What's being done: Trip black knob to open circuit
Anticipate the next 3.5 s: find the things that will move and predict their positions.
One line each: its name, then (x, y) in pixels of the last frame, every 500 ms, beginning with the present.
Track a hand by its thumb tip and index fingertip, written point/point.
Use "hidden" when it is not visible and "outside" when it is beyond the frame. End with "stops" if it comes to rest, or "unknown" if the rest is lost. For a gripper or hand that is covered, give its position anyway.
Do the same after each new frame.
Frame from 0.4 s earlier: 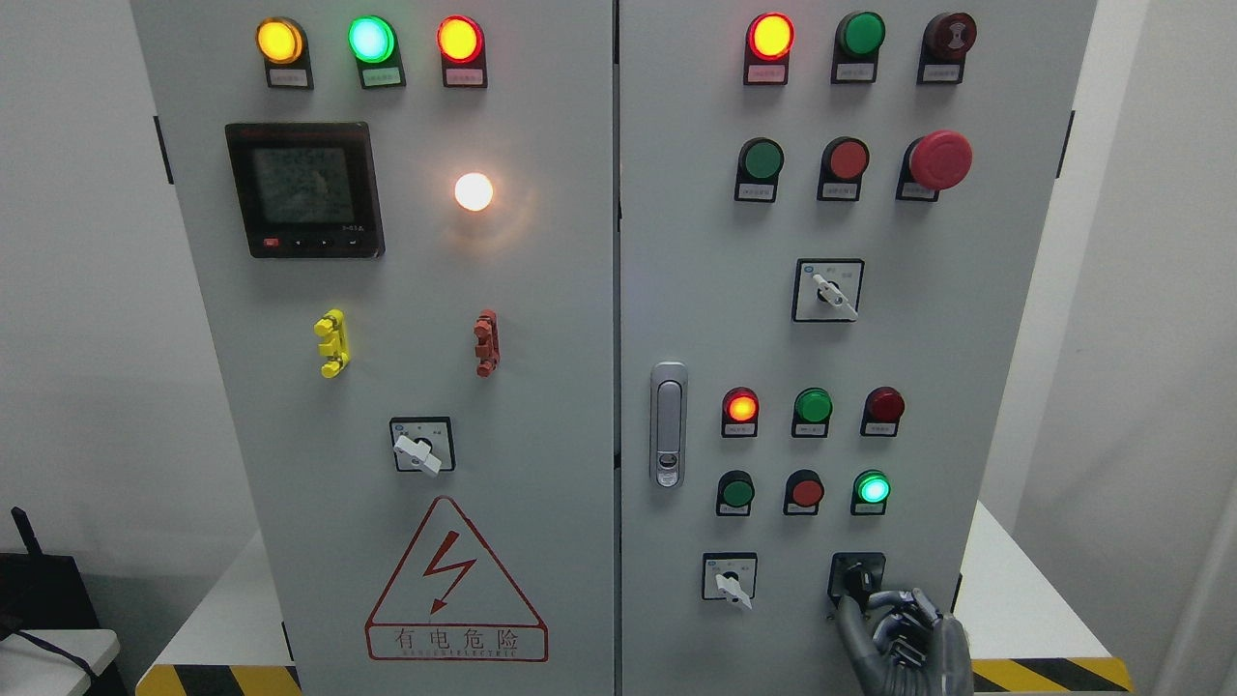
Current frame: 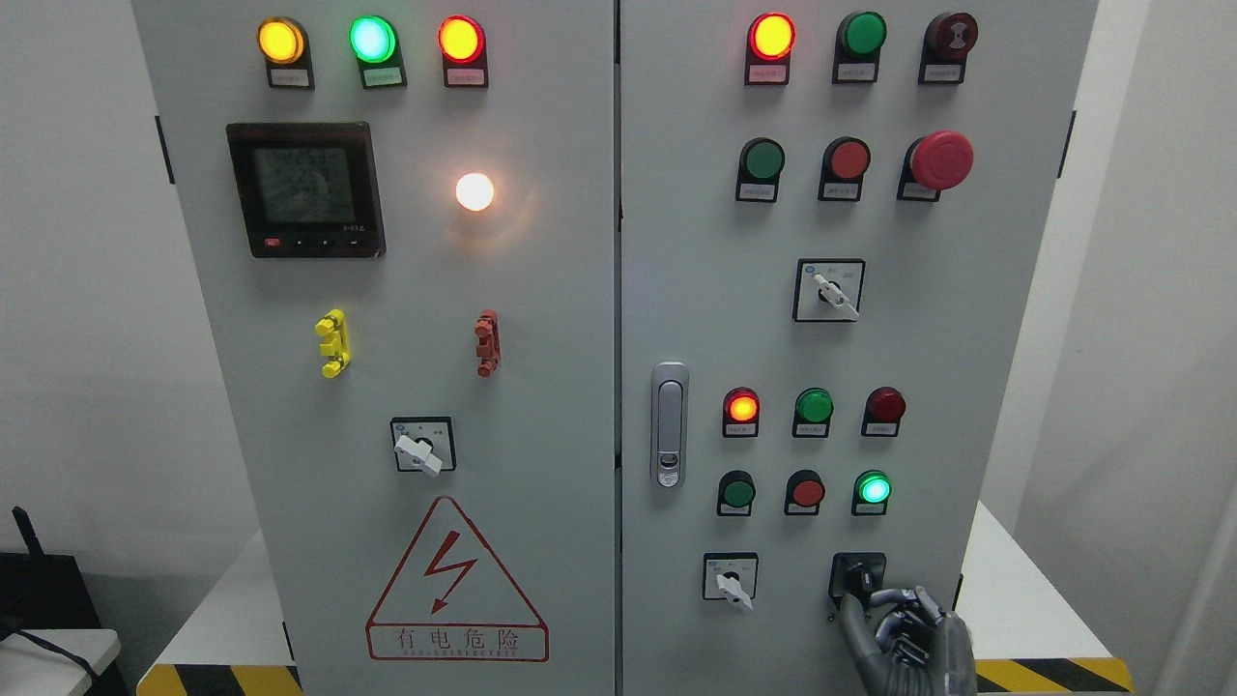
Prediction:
robot hand: (848, 597)/(872, 597) (852, 599)/(873, 596) (856, 601)/(873, 594) (864, 608)/(878, 597) (856, 631)/(877, 610) (853, 670)/(884, 637) (858, 694)/(895, 657) outside

